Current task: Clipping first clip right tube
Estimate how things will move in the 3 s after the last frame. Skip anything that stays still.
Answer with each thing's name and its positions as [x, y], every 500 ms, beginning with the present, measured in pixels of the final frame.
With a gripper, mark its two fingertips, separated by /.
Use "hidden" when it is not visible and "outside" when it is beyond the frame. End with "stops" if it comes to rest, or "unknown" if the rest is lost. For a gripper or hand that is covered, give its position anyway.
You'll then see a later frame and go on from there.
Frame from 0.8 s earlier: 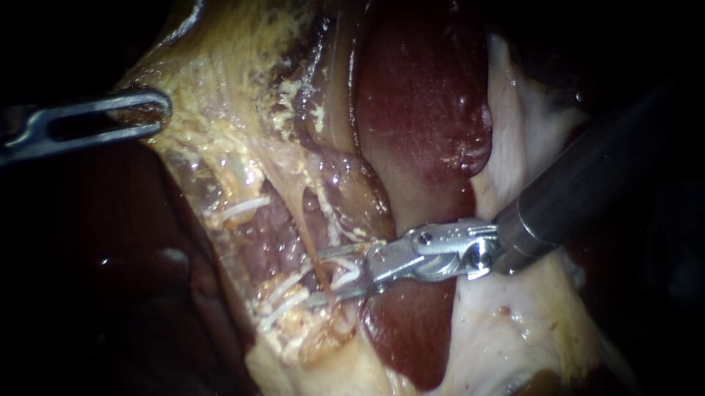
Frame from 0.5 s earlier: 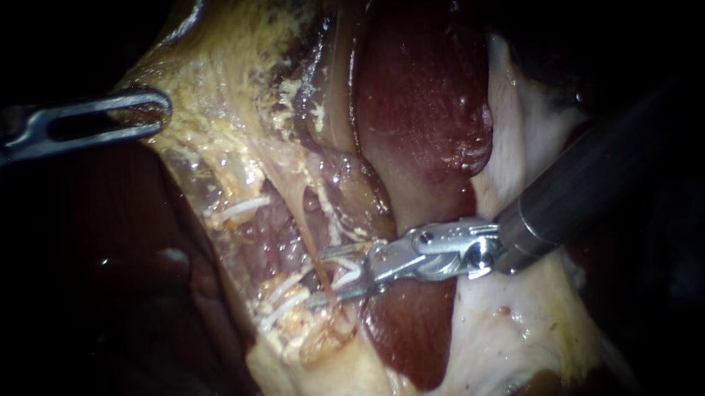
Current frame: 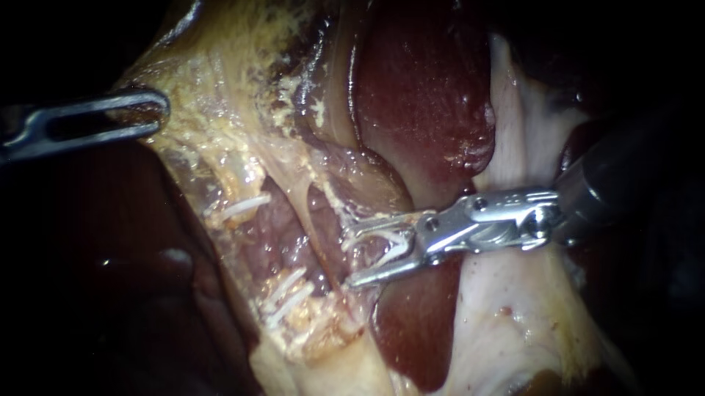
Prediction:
white surgical clip: [377, 250] [383, 246] [366, 263] [348, 279] [330, 294] [316, 304] [314, 298]
right gripper: [345, 228]/[347, 285] [348, 223]/[355, 280] [330, 242]/[338, 297] [311, 260]/[322, 315] [292, 276]/[305, 328] [277, 290]/[290, 334] [279, 299]/[285, 314]

